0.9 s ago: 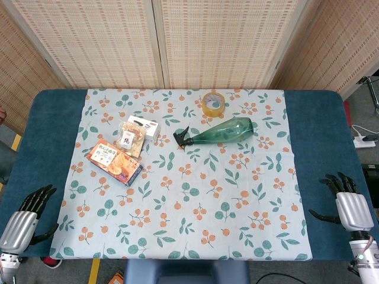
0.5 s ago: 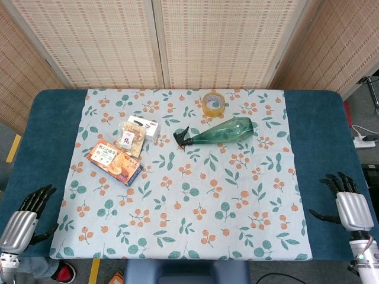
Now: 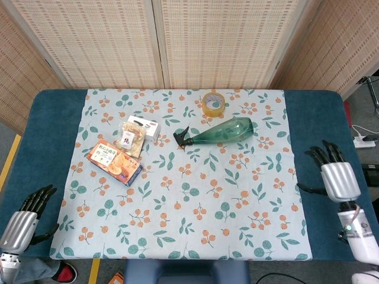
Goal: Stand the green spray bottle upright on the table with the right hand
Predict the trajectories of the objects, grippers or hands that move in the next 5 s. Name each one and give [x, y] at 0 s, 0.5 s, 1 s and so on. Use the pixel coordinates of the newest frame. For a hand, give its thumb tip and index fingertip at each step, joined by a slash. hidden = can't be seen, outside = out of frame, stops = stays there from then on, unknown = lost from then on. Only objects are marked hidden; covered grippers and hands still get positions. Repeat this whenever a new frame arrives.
green spray bottle: [220, 133] [220, 133] [220, 133] [221, 133] [224, 135] [229, 140] [222, 137] [212, 137] [203, 136] [215, 139] [214, 139]
right robot hand: [297, 185]/[305, 152] [243, 146]/[231, 114] [222, 147]/[208, 120] [210, 148]/[197, 126] [209, 149]/[201, 132] [210, 151]/[201, 135] [205, 148]/[198, 128] [197, 145]/[196, 123] [194, 144]/[201, 122] [205, 141]/[216, 124] [207, 141]/[218, 126]

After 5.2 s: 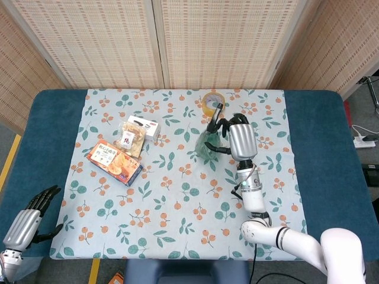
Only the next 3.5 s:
green spray bottle: [210, 138] [214, 142] [214, 144] [215, 146] [216, 146] [216, 143] stops
right robot hand: [205, 143]/[216, 127] [209, 145]/[221, 131] [210, 148]/[220, 133] [213, 150]/[223, 137] [214, 150]/[224, 136] [216, 147]/[225, 131] [219, 149]/[227, 128] [226, 157]/[234, 124]

